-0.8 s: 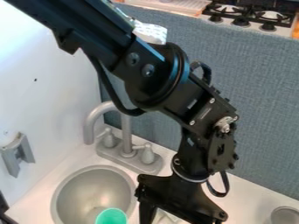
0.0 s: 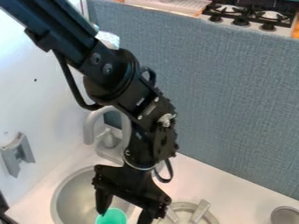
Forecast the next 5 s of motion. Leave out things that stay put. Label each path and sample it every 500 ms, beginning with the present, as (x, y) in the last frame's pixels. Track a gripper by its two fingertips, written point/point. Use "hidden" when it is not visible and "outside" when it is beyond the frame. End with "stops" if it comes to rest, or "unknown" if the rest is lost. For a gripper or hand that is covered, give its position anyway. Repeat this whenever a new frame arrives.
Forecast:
green plastic cup: (112, 221) (112, 221) (112, 221) (114, 221) (118, 220) (156, 200) (173, 206) (181, 214) (184, 217) (185, 218) (187, 217)
black robot gripper: (101, 216)/(140, 222) (101, 219)/(138, 222) (101, 222)/(135, 222) (110, 222)/(133, 222) (125, 222)/(131, 222) (163, 204)/(172, 212) (179, 210)/(188, 219) (187, 220)/(195, 222) (189, 222)/(198, 222) (185, 220)/(200, 222) (164, 202)/(200, 218)

